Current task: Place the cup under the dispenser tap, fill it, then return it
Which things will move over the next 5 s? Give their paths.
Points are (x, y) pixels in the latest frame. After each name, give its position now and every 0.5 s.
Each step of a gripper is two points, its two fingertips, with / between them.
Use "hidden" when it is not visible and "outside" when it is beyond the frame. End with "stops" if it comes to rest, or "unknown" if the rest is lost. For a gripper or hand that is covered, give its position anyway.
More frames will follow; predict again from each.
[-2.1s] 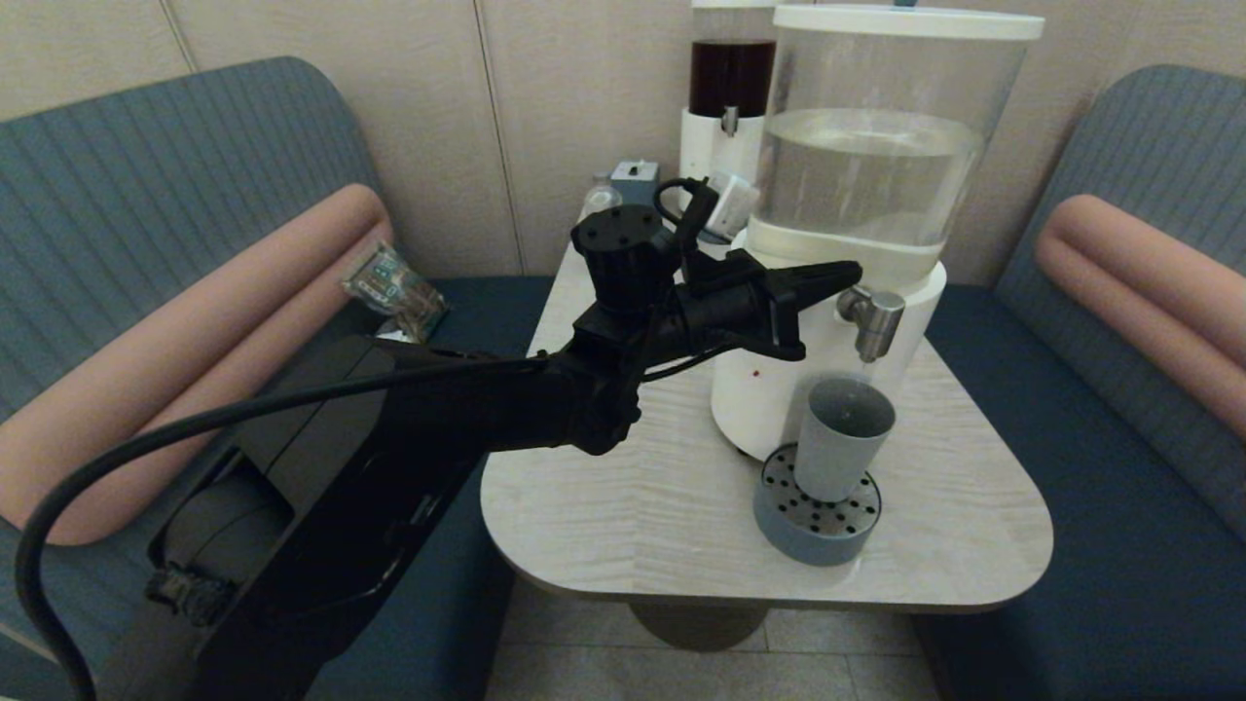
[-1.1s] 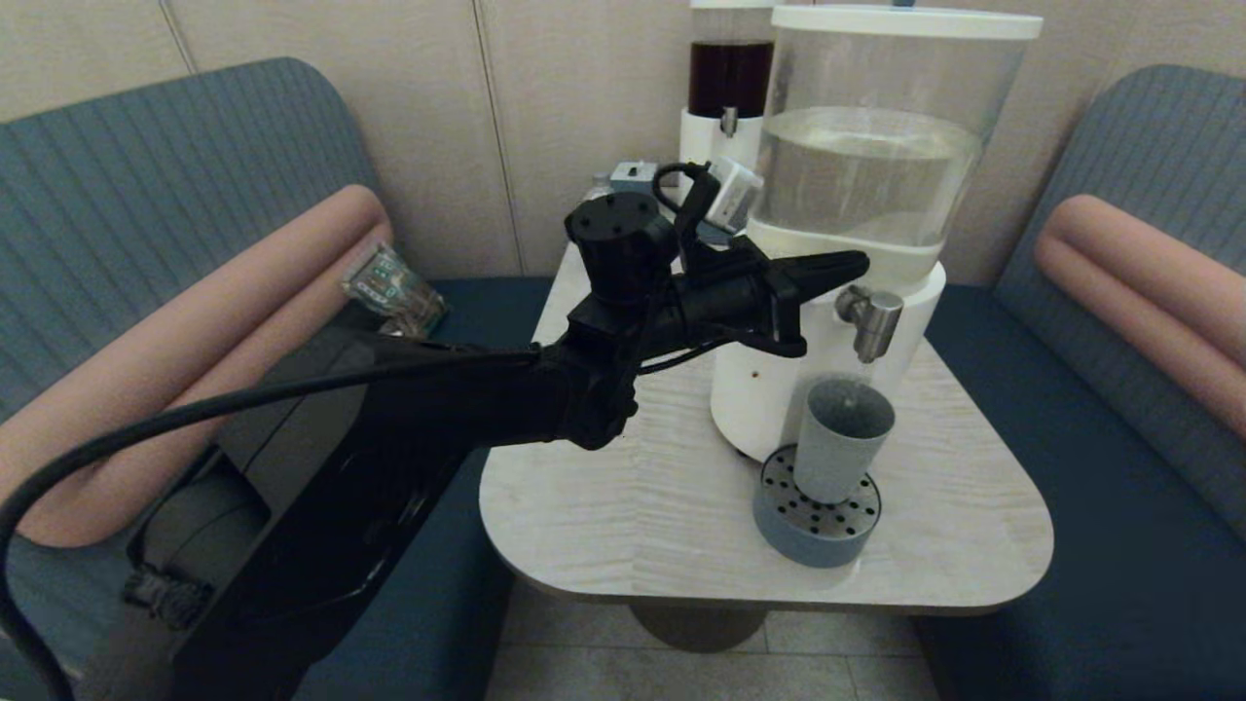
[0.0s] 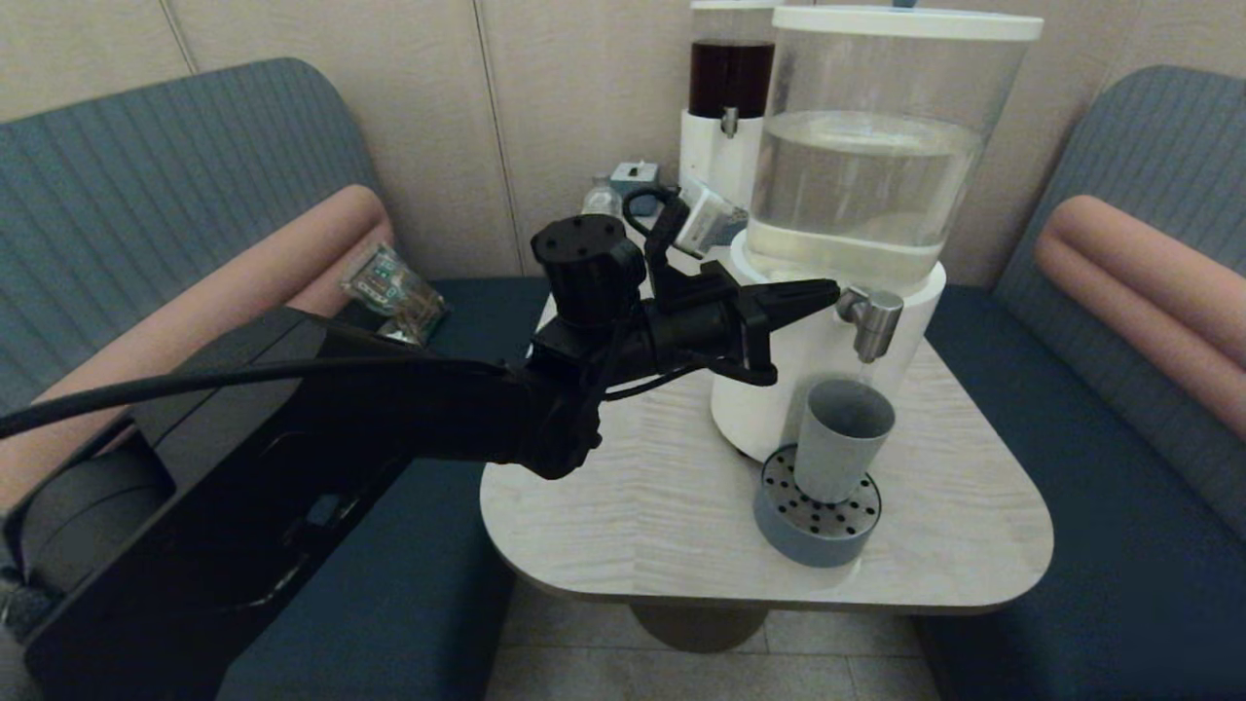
black gripper: (833, 284)/(839, 292) (844, 287)/(850, 295) (855, 285)/(861, 293) (869, 277)/(875, 287) (866, 272)/(872, 281) (689, 232)/(683, 286) (334, 153)/(305, 303) (97, 101)/(53, 313) outside outside outside

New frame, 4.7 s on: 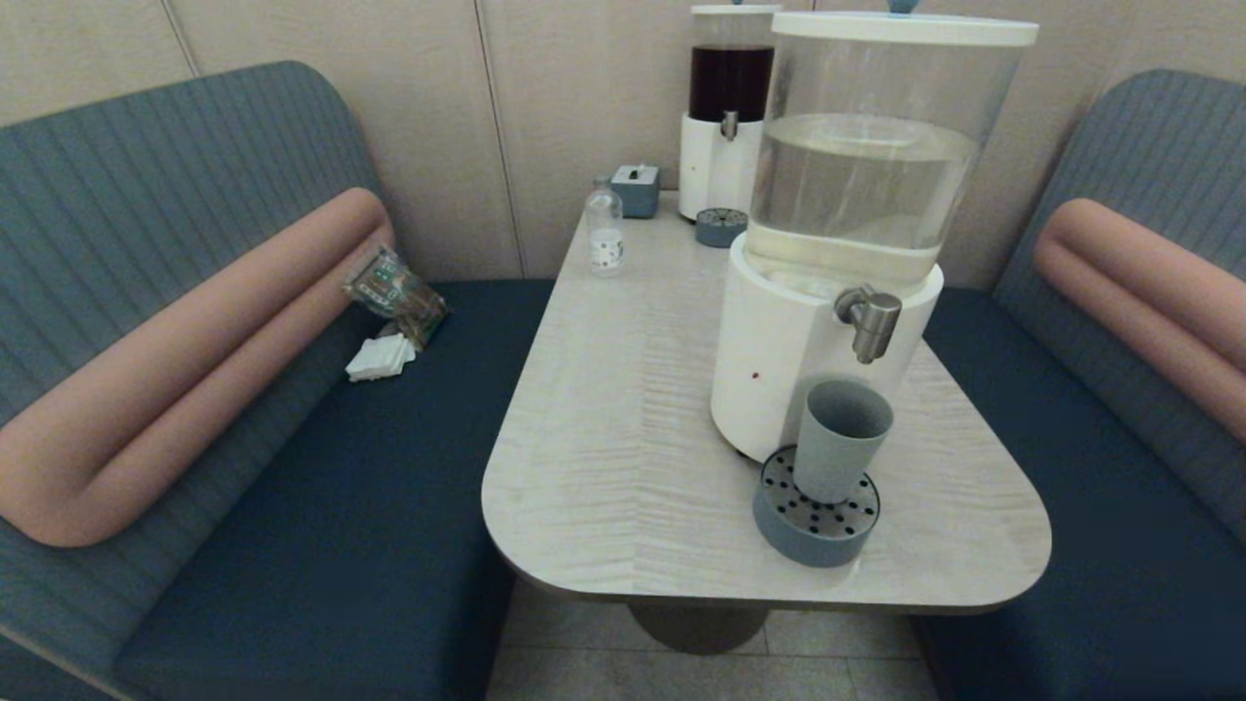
black gripper: outside outside outside outside outside outside outside (302, 483)/(310, 498) (425, 436)/(434, 451) (521, 417)/(536, 447) (566, 418)/(601, 499)

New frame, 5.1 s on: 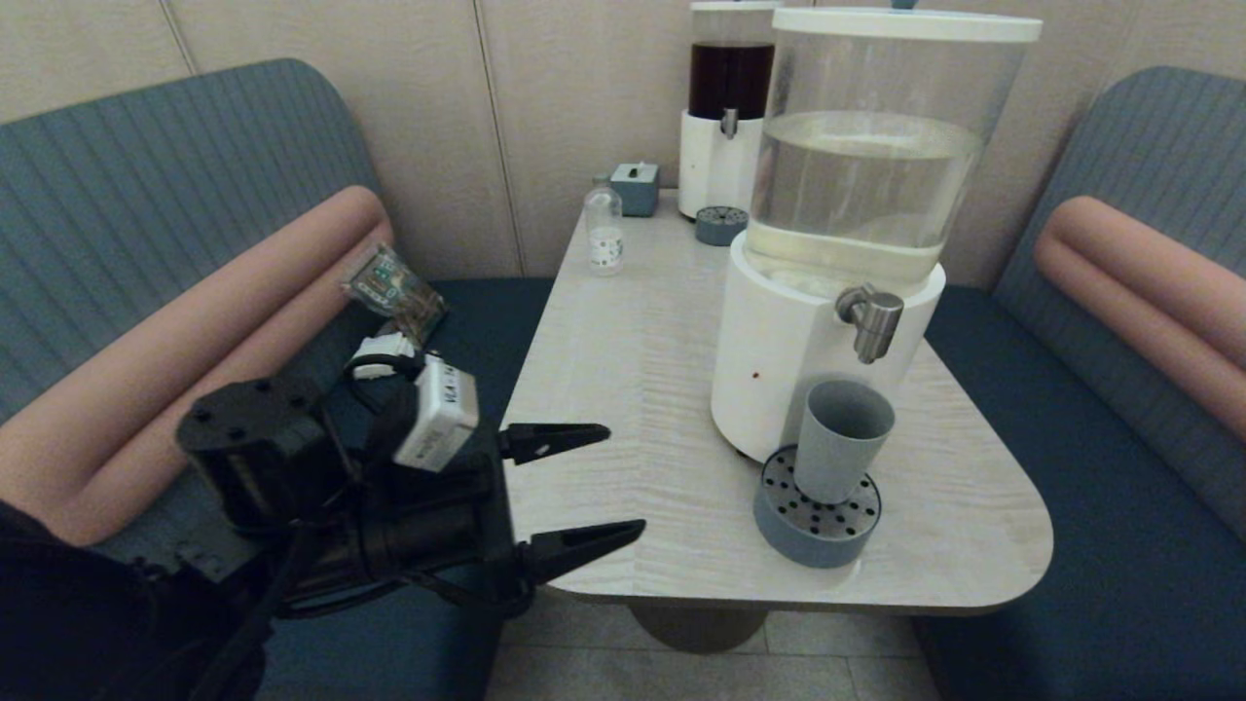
grey cup: (841, 440) (841, 440) (841, 440) (841, 440) (841, 440) (841, 440) (836, 443) (829, 447) (822, 451) (732, 404) (624, 343)
black gripper: (609, 432)/(644, 524) (722, 439)/(768, 536) (751, 430)/(802, 516) (783, 416)/(834, 497) (814, 401)/(866, 479) (823, 408)/(871, 486) (821, 414)/(867, 487) (815, 420)/(859, 484) (810, 425)/(851, 482) (720, 384)/(762, 426) (610, 326)/(654, 356)

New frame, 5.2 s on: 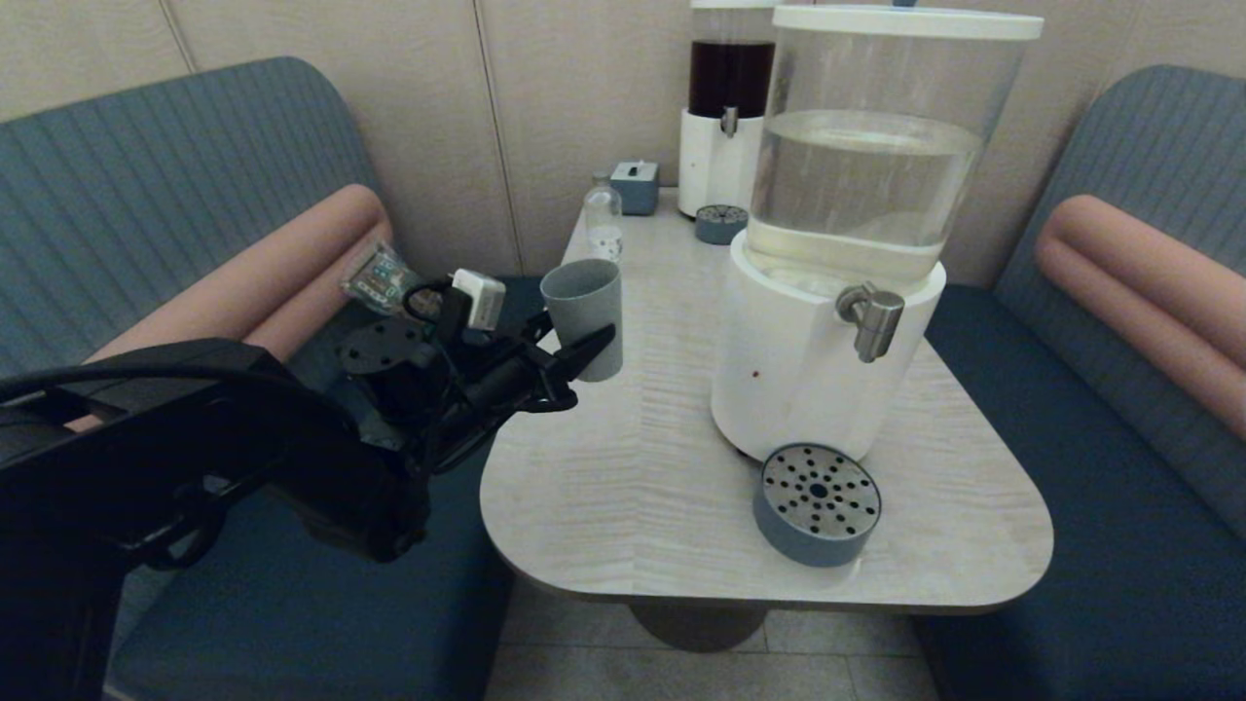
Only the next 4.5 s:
grey cup: (586, 319) (584, 345) (582, 359) (580, 373) stops
black gripper: (570, 304)/(615, 329) (570, 333)/(612, 353) (569, 351)/(609, 372) (567, 369)/(606, 390) (553, 377)/(604, 403) (522, 400)/(574, 428) (403, 386)/(443, 408) (206, 349)/(224, 358) outside outside

